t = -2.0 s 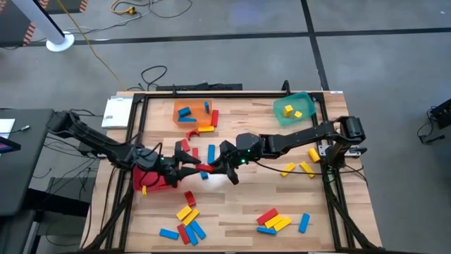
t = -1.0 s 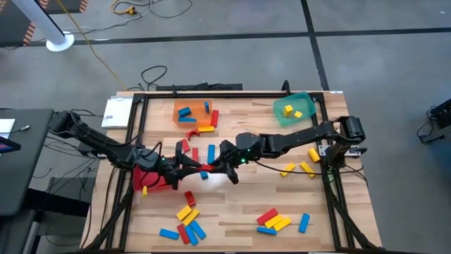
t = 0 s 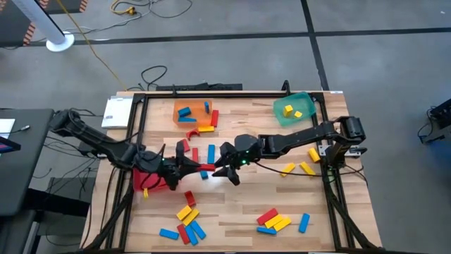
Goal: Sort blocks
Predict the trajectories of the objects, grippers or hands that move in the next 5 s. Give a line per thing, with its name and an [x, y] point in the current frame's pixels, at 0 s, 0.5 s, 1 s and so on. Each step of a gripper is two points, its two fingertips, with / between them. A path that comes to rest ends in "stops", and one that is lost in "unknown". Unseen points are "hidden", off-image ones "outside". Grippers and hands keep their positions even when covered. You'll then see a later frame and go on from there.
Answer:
red rectangular block: [206, 167] hidden hidden hidden hidden hidden hidden hidden hidden hidden [154, 176]
robot's left gripper: [201, 167]/[200, 169] [182, 161]/[182, 164] [157, 156]/[156, 159] [145, 163]/[145, 166] [143, 168]/[143, 171] [149, 169]/[149, 172] [147, 171]/[146, 174] [153, 173]/[152, 178] [164, 171]/[161, 178] [165, 150]/[164, 157] [178, 150]/[177, 157]
robot's right gripper: [212, 176]/[212, 168] [216, 173]/[216, 165] [218, 174]/[218, 166] [219, 175]/[218, 167] [220, 177]/[220, 169] [229, 180]/[229, 172] stops

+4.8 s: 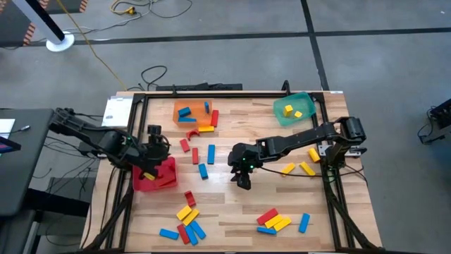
robot's left gripper: [172, 145]/[171, 153] [173, 159]/[171, 166] [166, 162]/[164, 168] [168, 158]/[166, 165] [173, 159]/[170, 165] [166, 176]/[162, 181] [179, 170]/[177, 176] [195, 182]/[192, 188] [192, 187]/[189, 194] [173, 207]/[169, 214] [162, 230]/[156, 237]

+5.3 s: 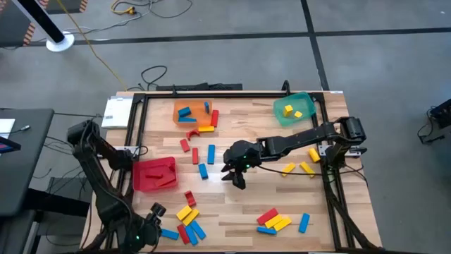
blue rectangular block: [169, 234] [170, 234] [171, 234] [170, 235] [169, 227] [180, 204] [197, 185] [201, 183] [204, 181] [207, 174] [205, 150]
robot's left gripper: [161, 234]/[156, 241] [162, 233]/[158, 240] [167, 227]/[164, 234] [167, 228]/[164, 234] [164, 227]/[163, 229] [178, 201]/[178, 203] [194, 182]/[195, 184] [204, 179]/[204, 182] [206, 178]/[206, 181] [202, 172]/[202, 177] [186, 149]/[188, 158]
robot's right gripper: [222, 180]/[221, 172] [219, 182]/[218, 173] [222, 191]/[219, 180] [224, 194]/[222, 182] [222, 203]/[219, 190] [211, 199]/[209, 184] [208, 191]/[207, 176] [208, 192]/[207, 177] [209, 186]/[209, 179] [209, 179]/[209, 176] [206, 151]/[206, 148]

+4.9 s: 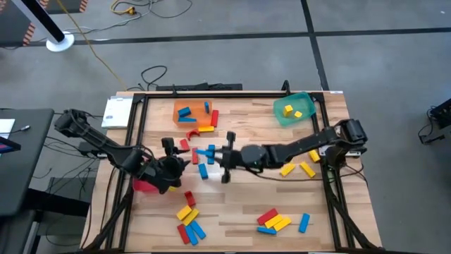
blue rectangular block: [205, 152] [205, 142] [206, 132] [204, 118] [198, 105] [191, 105] [191, 109] [196, 115] [198, 117] [201, 120] [201, 120]
robot's left gripper: [189, 151]/[191, 160] [183, 146]/[185, 155] [185, 150]/[187, 159] [186, 154]/[188, 163] [192, 164]/[193, 173] [193, 173]/[193, 183] [193, 176]/[193, 185] stops
robot's right gripper: [206, 156]/[207, 152] [206, 143]/[207, 140] [206, 135]/[207, 132] [207, 118]/[208, 115] [196, 107]/[197, 104] [189, 108]/[190, 106] [191, 111]/[192, 109] [195, 115]/[197, 112] [194, 118]/[197, 113] [195, 122]/[197, 116] [225, 162]/[226, 154]

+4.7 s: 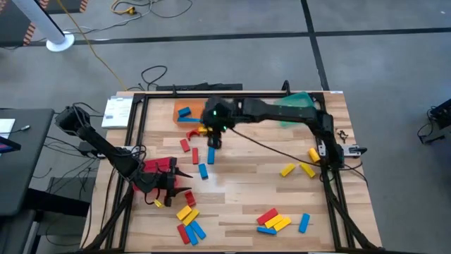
yellow rectangular block: [283, 224] [283, 224] [283, 224] hidden hidden hidden hidden hidden hidden [253, 150] hidden
robot's right gripper: [203, 137]/[204, 129] [241, 173]/[242, 164] [261, 203]/[260, 194] [272, 219]/[271, 210] [287, 231]/[287, 221] [288, 224]/[288, 215] [286, 226]/[285, 217] [283, 225]/[283, 221] [264, 203]/[264, 198] [258, 136]/[260, 132] [280, 103]/[283, 100]

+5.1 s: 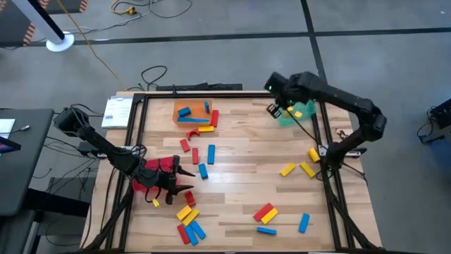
robot's left gripper: [196, 177]/[194, 186] [196, 177]/[194, 186] [196, 176]/[194, 185] [196, 175]/[194, 185] [196, 175]/[194, 185] [196, 175]/[194, 185] [196, 175]/[194, 185] [192, 186]/[189, 195] [197, 167]/[194, 176] [193, 158]/[189, 166] [200, 153]/[194, 159]
robot's right gripper: [282, 102]/[285, 99] [293, 105]/[296, 103] [297, 107]/[300, 105] [296, 105]/[299, 103] [295, 106]/[301, 104] [294, 106]/[300, 104] [291, 103]/[298, 100] [283, 121]/[288, 117] [269, 153]/[273, 146] [262, 177]/[264, 170] [257, 183]/[259, 176]

